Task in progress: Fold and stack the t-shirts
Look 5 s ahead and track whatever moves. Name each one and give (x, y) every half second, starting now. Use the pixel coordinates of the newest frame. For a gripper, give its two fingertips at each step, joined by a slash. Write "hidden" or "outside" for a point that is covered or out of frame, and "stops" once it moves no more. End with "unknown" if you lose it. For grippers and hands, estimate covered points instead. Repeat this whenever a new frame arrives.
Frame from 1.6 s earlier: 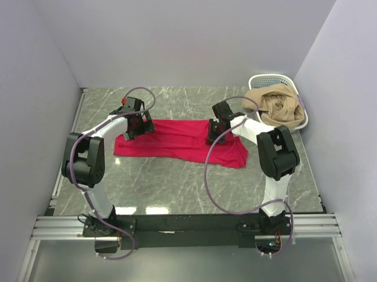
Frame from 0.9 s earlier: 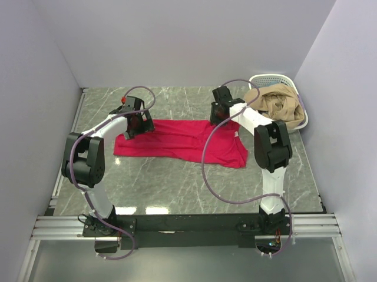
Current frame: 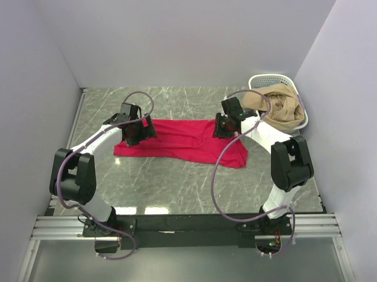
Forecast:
robot's left gripper: (140, 143)/(157, 136) (142, 150)/(158, 142) (142, 147)/(159, 140) (140, 146)/(157, 140) (133, 146)/(150, 140) (132, 142)/(149, 137) (131, 148)/(148, 142) (132, 142)/(149, 136) (125, 139)/(142, 131) (125, 122)/(141, 114) (134, 120)/(150, 112)

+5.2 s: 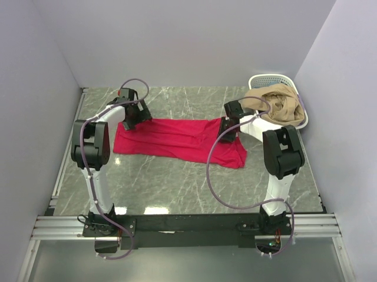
red t-shirt: (183, 140) (182, 139) (182, 139) (187, 148) (186, 154) (186, 155) (186, 155) (185, 155) (184, 156) (180, 150) (177, 145)
robot's left gripper: (136, 128)/(151, 120) (133, 136)/(149, 129) (138, 155)/(155, 148) (158, 183)/(176, 177) (160, 144)/(180, 138) (164, 113)/(181, 109) (176, 106)/(188, 103) (183, 108)/(192, 104) (188, 106)/(193, 102) (175, 103)/(175, 103) (155, 99)/(161, 91)
robot's right gripper: (218, 140)/(222, 142) (216, 132)/(218, 132) (208, 118)/(212, 119) (201, 115)/(205, 117) (212, 100)/(217, 102) (229, 121)/(235, 125) (231, 125)/(237, 129) (229, 126)/(235, 131) (223, 116)/(223, 117) (209, 103)/(209, 103) (202, 101)/(207, 105)

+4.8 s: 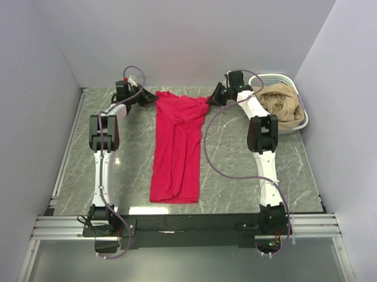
red t-shirt: (177, 145) (177, 145) (176, 145) (176, 145) (176, 145) (176, 145) (176, 145) (177, 145) (181, 149) stops
robot's left gripper: (159, 99)/(159, 99) (156, 103)/(163, 94) (152, 116)/(164, 109) (152, 157)/(166, 150) (152, 169)/(169, 162) (151, 179)/(169, 172) (151, 179)/(169, 173) (149, 180)/(168, 174) (145, 183)/(164, 178) (151, 183)/(170, 179) (151, 194)/(172, 195)
robot's right gripper: (206, 103)/(207, 104) (203, 106)/(210, 110) (197, 127)/(206, 128) (196, 169)/(205, 167) (192, 183)/(202, 180) (190, 186)/(200, 182) (192, 188)/(200, 185) (196, 187)/(205, 185) (204, 190)/(214, 189) (214, 194)/(225, 192) (212, 188)/(223, 186)

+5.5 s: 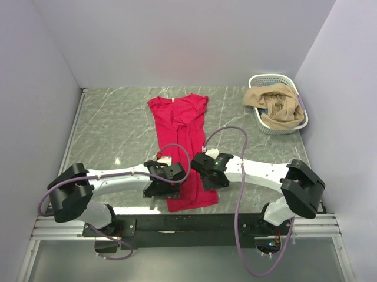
red t-shirt: (183, 150) (183, 150) (184, 151) (184, 152) (183, 155) (181, 158) stops
robot's left gripper: (152, 196)/(173, 196) (154, 197)/(175, 196) (152, 199)/(173, 198) (151, 201)/(172, 200) (147, 204)/(168, 205) (154, 191)/(176, 192) (151, 164)/(173, 158) (140, 155)/(162, 144) stops
robot's right gripper: (209, 188)/(220, 186) (209, 192)/(220, 190) (210, 192)/(222, 191) (216, 192)/(230, 192) (226, 197)/(240, 197) (216, 183)/(227, 184) (198, 190)/(207, 189) (188, 197)/(197, 195) (189, 202)/(194, 200) (191, 202)/(192, 202) (196, 206)/(196, 206)

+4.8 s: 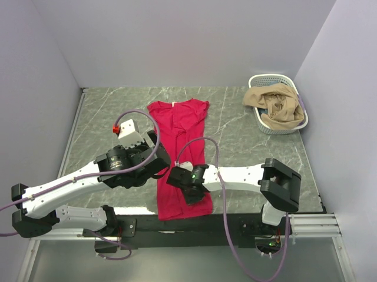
robot's left gripper: (138, 155)/(160, 145) (139, 154)/(161, 145) (138, 154)/(160, 145) (131, 143)/(150, 131) (137, 118)/(153, 108) (145, 111)/(157, 101) (153, 113)/(164, 104) (162, 105)/(170, 97) (156, 105)/(167, 97) (160, 82)/(173, 77) (173, 109)/(184, 104)
robot's right gripper: (192, 203)/(192, 203) (199, 214)/(199, 214) (198, 208)/(212, 202) (212, 156)/(225, 158) (207, 112)/(217, 117) (207, 105)/(216, 111) (204, 111)/(213, 117) (199, 113)/(200, 114) (199, 107)/(207, 111) (210, 90)/(219, 93) (211, 101)/(221, 104)

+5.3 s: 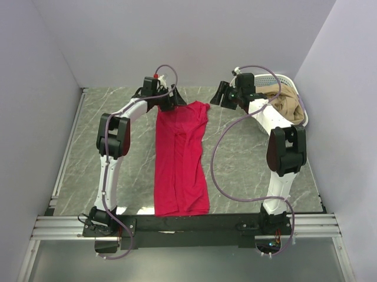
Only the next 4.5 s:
robot's left gripper: (175, 109)/(186, 105) (178, 111)/(189, 107) (184, 107)/(184, 107) (185, 106)/(185, 106) (181, 93)/(181, 93) (174, 111)/(174, 111) (166, 110)/(175, 106) (170, 106)/(182, 101) (185, 109)/(196, 105) (188, 118)/(198, 114)
robot's right gripper: (211, 102)/(220, 105) (211, 105)/(220, 107) (210, 105)/(219, 108) (211, 108)/(220, 111) (210, 114)/(219, 117) (210, 116)/(219, 119) (207, 115)/(215, 118) (204, 134)/(212, 136) (204, 161)/(213, 162) (202, 169)/(210, 170)

